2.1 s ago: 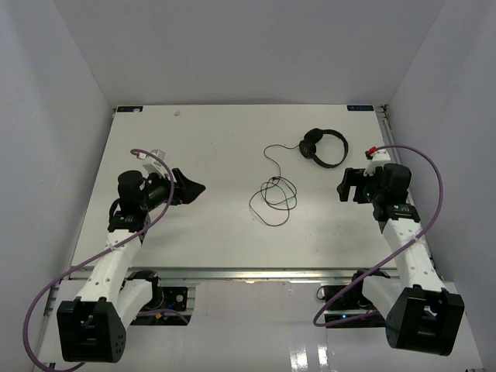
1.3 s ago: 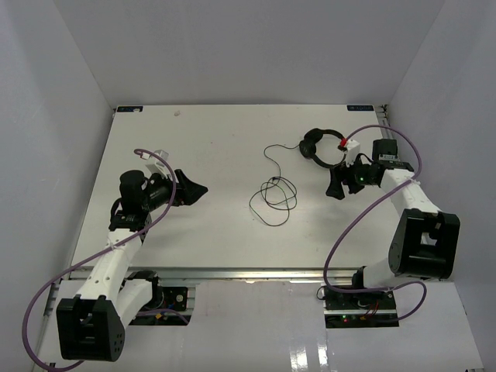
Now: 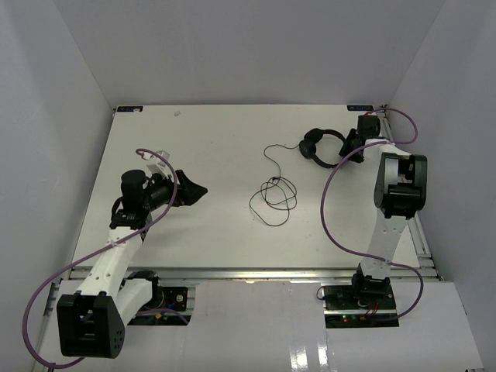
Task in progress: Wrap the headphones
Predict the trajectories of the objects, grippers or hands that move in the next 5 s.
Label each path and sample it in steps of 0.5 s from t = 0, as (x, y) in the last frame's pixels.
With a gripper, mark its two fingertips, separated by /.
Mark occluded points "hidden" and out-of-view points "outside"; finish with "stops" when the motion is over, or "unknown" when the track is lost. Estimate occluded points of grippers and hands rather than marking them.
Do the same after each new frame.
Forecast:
black headphones: (323, 148) (323, 149) (318, 156) (312, 178) (313, 197) (314, 195) (313, 187) (313, 180) (315, 173) (315, 170) (316, 191)
thin black headphone cable: (274, 190) (274, 190) (274, 192) (273, 200) (273, 206) (274, 208) (274, 210) (274, 211) (274, 212) stops
robot's left gripper: (190, 189)/(206, 189) (190, 189)/(207, 189) (199, 191)/(215, 194) (223, 201)/(237, 212) (247, 222)/(257, 242) (253, 213)/(265, 234) (278, 203)/(288, 226) (283, 201)/(292, 217) (287, 202)/(293, 213) (288, 207)/(288, 208) (268, 206)/(268, 206)
robot's right gripper: (342, 155)/(349, 158) (344, 156)/(346, 157) (339, 165)/(339, 166) (328, 176)/(328, 176) (330, 178)/(330, 178) (331, 171)/(331, 170) (330, 164)/(331, 164) (330, 159)/(330, 159) (332, 149)/(332, 149) (333, 146)/(333, 146) (331, 161)/(331, 161)

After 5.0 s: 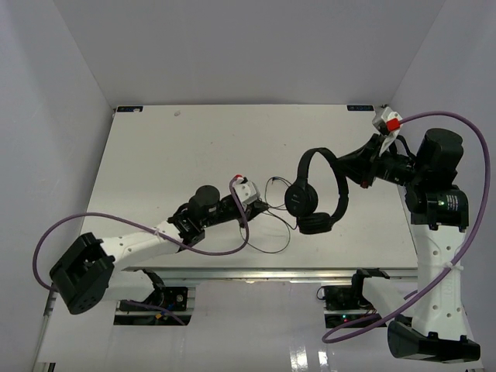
black headphones: (316, 191) (319, 211) (315, 214) (306, 205) (297, 203) (292, 199) (290, 190) (279, 194) (274, 201) (277, 196) (277, 173)
thin black headphone cable: (271, 214) (264, 217) (262, 217) (261, 212) (260, 206) (259, 202) (257, 202) (257, 202) (258, 200) (260, 199) (264, 201)
robot's left gripper: (268, 206)/(268, 206) (255, 201)/(255, 201) (258, 196)/(258, 196) (253, 185)/(253, 185) (245, 178)/(245, 178) (250, 167)/(250, 167) (239, 164)/(239, 164) (245, 162)/(245, 162) (247, 154)/(247, 154) (255, 157)/(255, 157) (267, 168)/(267, 168)
robot's right gripper: (331, 161)/(331, 161) (332, 182)/(332, 182) (322, 194)/(322, 194) (323, 182)/(323, 181) (313, 184)/(313, 183) (306, 184)/(306, 184) (316, 178)/(316, 178) (294, 173)/(294, 172) (290, 186)/(290, 186) (299, 183)/(300, 183) (301, 163)/(301, 163)

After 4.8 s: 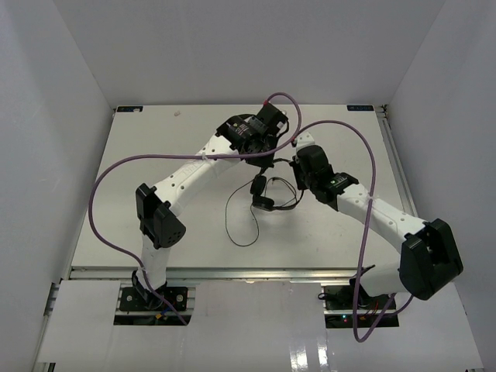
black headphones: (277, 185) (277, 156) (278, 153) (282, 147) (283, 146) (283, 148) (282, 149) (282, 151) (282, 153) (282, 163) (283, 179)
thin black headphone cable: (261, 201) (268, 202) (270, 201) (275, 195) (278, 194) (278, 195) (279, 195) (278, 196) (278, 196) (277, 197) (271, 201)
robot's left gripper: (263, 165)/(263, 165) (269, 170)/(269, 170) (275, 188)/(278, 188) (272, 208)/(284, 213) (253, 209)/(268, 221) (265, 211)/(276, 228) (268, 221)/(277, 234) (274, 224)/(282, 236) (281, 237)/(281, 237) (274, 230)/(274, 230) (245, 212)/(245, 212)
robot's right gripper: (300, 175)/(300, 175) (303, 152)/(303, 152) (300, 150)/(300, 150) (308, 147)/(308, 147) (309, 145)/(309, 145) (307, 147)/(307, 147) (305, 148)/(306, 148) (305, 150)/(305, 150) (305, 150)/(306, 150) (303, 157)/(303, 157) (299, 162)/(300, 162)

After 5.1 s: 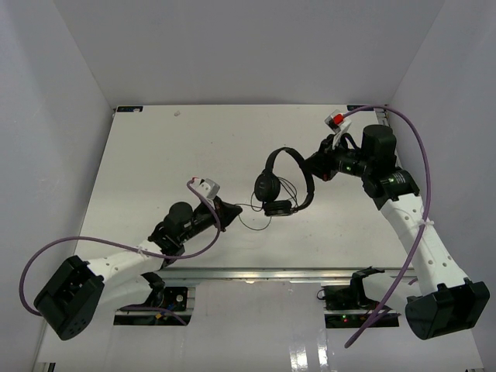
black headphones: (284, 181) (291, 195) (295, 193) (291, 185) (288, 183) (281, 185) (277, 179) (275, 168) (274, 160) (274, 155) (273, 154)
thin black headphone cable: (270, 202) (272, 201) (276, 201) (279, 198) (277, 193) (276, 191) (274, 190) (273, 186) stops
robot's left gripper: (241, 207)/(241, 207) (250, 184)/(250, 184) (261, 197)/(261, 197) (270, 193)/(270, 193) (273, 180)/(273, 180) (276, 178)/(277, 178) (281, 190)/(284, 189) (281, 172)/(290, 174) (237, 195)/(246, 208) (235, 205)/(249, 219) (248, 195)/(263, 209)
robot's right gripper: (300, 163)/(300, 163) (306, 174)/(306, 174) (310, 170)/(310, 170) (307, 162)/(307, 162) (304, 164)/(304, 164) (299, 170)/(299, 170) (296, 166)/(296, 166) (295, 162)/(295, 162) (296, 151)/(296, 151) stops

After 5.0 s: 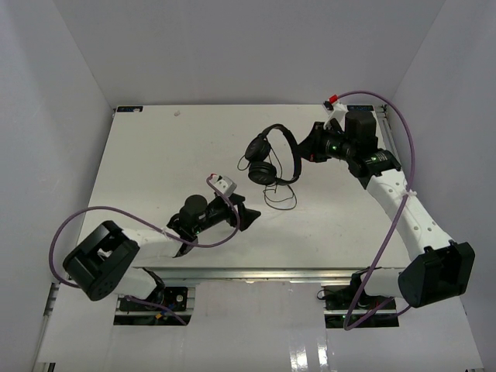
black headphones: (273, 154) (273, 154) (276, 158) (282, 175) (289, 189) (294, 183) (293, 185) (288, 178) (278, 170) (280, 156) (286, 143)
thin black headphone cable: (272, 183) (271, 182) (270, 185) (273, 195) (272, 201) (271, 197) (268, 202) (267, 204) (263, 202) (270, 196) (275, 189)
robot's left gripper: (246, 198)/(261, 212) (268, 190)/(281, 203) (279, 193)/(279, 193) (263, 190)/(263, 190) (253, 173)/(253, 173) (258, 176)/(258, 176) (258, 193)/(258, 193) (267, 187)/(267, 187) (276, 187)/(278, 186) (286, 189)/(293, 190) (290, 204)/(299, 209)
robot's right gripper: (293, 150)/(293, 150) (292, 150)/(292, 150) (294, 149)/(294, 149) (293, 158)/(293, 158) (301, 163)/(301, 162) (311, 163)/(311, 163) (313, 156)/(314, 156) (305, 154)/(305, 154) (300, 158)/(300, 158) (302, 153)/(302, 153) (311, 142)/(311, 142)

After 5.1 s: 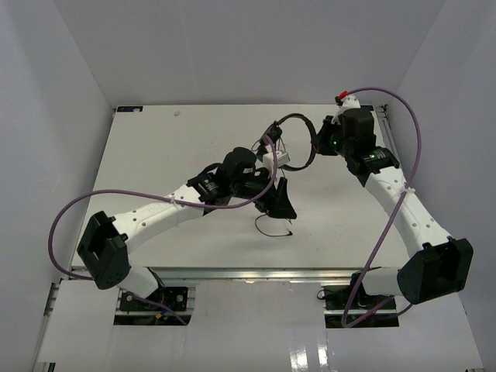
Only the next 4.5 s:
black headphones: (287, 142) (287, 147) (284, 156) (283, 161) (282, 166) (282, 169) (282, 170) (282, 170) (285, 175) (290, 185)
thin black headphone cable: (275, 188) (277, 190) (277, 195) (279, 197) (279, 198) (280, 199) (281, 201) (281, 205) (274, 208) (263, 207)
robot's left gripper: (287, 208)/(296, 215) (264, 219)/(275, 231) (255, 216)/(268, 230) (262, 213)/(274, 228) (273, 206)/(284, 220) (277, 209)/(287, 222) (285, 206)/(290, 217) (284, 217)/(284, 217) (258, 222)/(258, 222) (230, 197)/(230, 197)
robot's right gripper: (313, 140)/(313, 140) (315, 141)/(315, 141) (303, 147)/(303, 147) (300, 148)/(300, 148) (298, 153)/(298, 153) (297, 154)/(297, 154) (296, 154)/(296, 154) (296, 155)/(296, 155) (298, 155)/(298, 155) (301, 162)/(301, 161)

